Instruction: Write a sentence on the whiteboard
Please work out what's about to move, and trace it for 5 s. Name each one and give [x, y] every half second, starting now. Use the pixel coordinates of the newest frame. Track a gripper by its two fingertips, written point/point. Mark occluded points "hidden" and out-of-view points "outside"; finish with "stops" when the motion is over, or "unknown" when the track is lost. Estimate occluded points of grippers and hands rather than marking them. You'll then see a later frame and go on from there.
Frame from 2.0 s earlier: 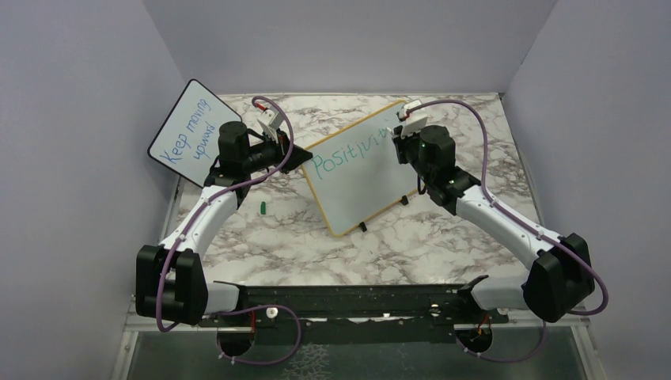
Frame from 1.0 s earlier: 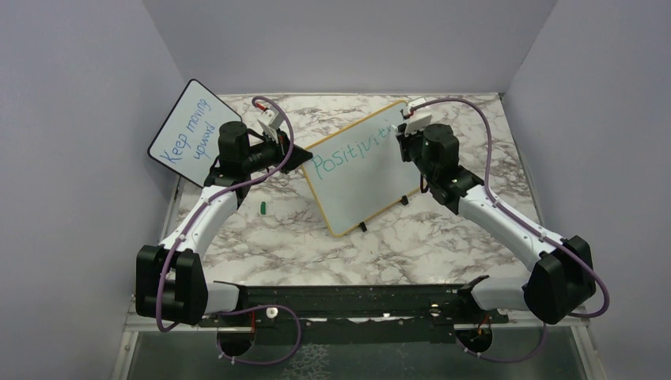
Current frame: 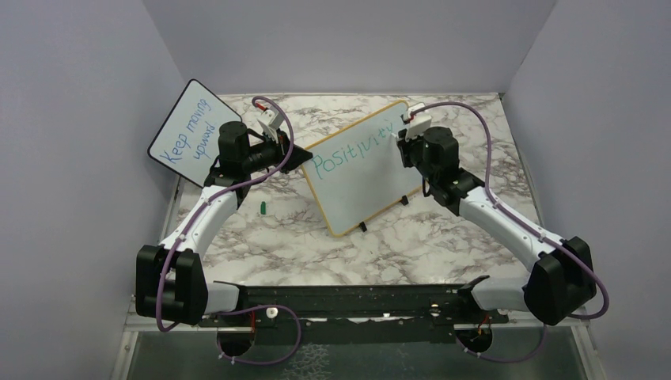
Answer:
white marker pen with green ink: [402, 141] [402, 154] [402, 167] [388, 186] [372, 193] [367, 196] [363, 197] [357, 197] [350, 196] stops
robot's right gripper: [398, 142]/[401, 141] [397, 154]/[400, 152] [399, 163]/[402, 162] [383, 187]/[385, 185] [368, 191]/[371, 189] [363, 197]/[365, 195] [360, 197]/[363, 195] [353, 194]/[356, 192] [346, 196]/[348, 194] stops

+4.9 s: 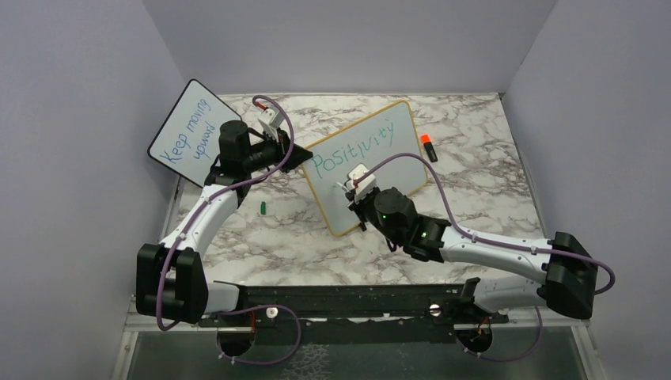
robot's right gripper: [347, 192]/[349, 190] [348, 197]/[351, 195] [347, 199]/[350, 197] [347, 199]/[349, 197] [350, 203]/[352, 201] [352, 204]/[354, 202] [351, 198]/[354, 196] stops

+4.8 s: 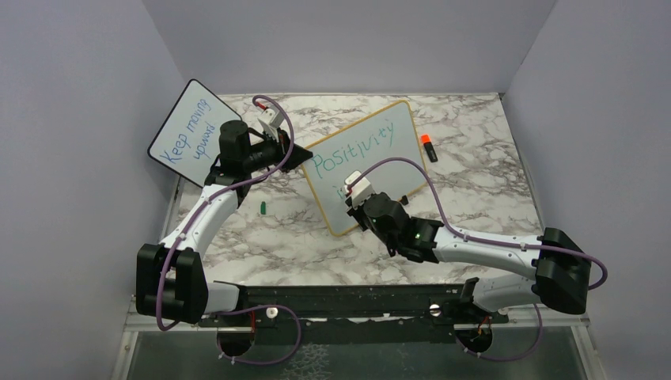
white marker pen with green ink: [350, 200] [350, 198] [351, 197] [354, 199] [359, 196] [371, 185] [368, 184] [367, 183] [367, 182] [367, 187] [369, 187]
robot's right gripper: [352, 201]/[355, 198] [352, 196]/[354, 195] [354, 195]/[357, 193] [358, 200]/[361, 198] [360, 198]/[363, 196] [371, 187]/[373, 185] [369, 186]/[371, 184] [368, 185]/[370, 183] [364, 185]/[367, 183] [365, 191]/[368, 189] [366, 191]/[369, 189]

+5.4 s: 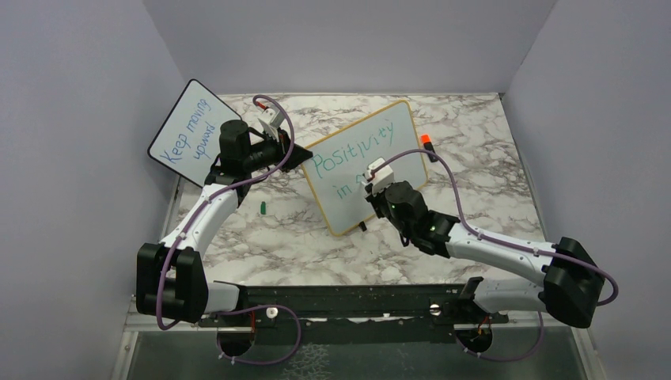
robot's right gripper: [370, 189]/[373, 188] [371, 187]/[374, 186] [371, 184]/[374, 182] [371, 183]/[373, 181] [373, 187]/[376, 185] [376, 187]/[379, 185] [381, 179]/[383, 178] [377, 181]/[380, 179] [375, 178]/[377, 177] [374, 181]/[376, 180] [378, 185]/[380, 184]

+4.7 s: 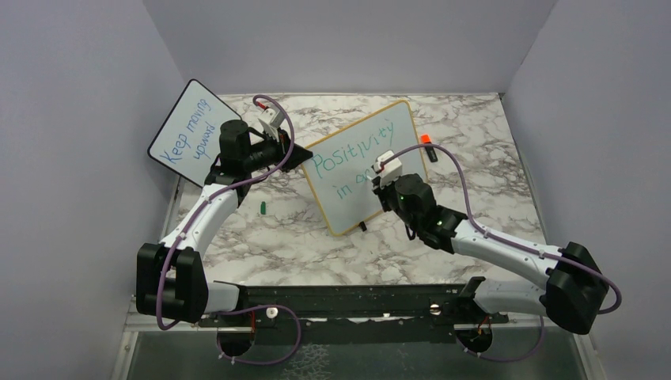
white marker pen with green ink: [377, 180] [379, 181] [382, 178] [384, 174] [386, 171] [387, 170] [385, 170] [386, 172] [387, 172] [390, 169] [390, 167]
robot's right gripper: [375, 184]/[378, 182] [380, 184]/[383, 182] [384, 180]/[386, 178] [382, 177]/[384, 175] [385, 173]/[388, 171] [385, 172]/[388, 170] [383, 171]/[385, 169] [384, 175]/[386, 173] [386, 178]/[389, 176] [388, 175]/[391, 173] [389, 168]/[391, 166]

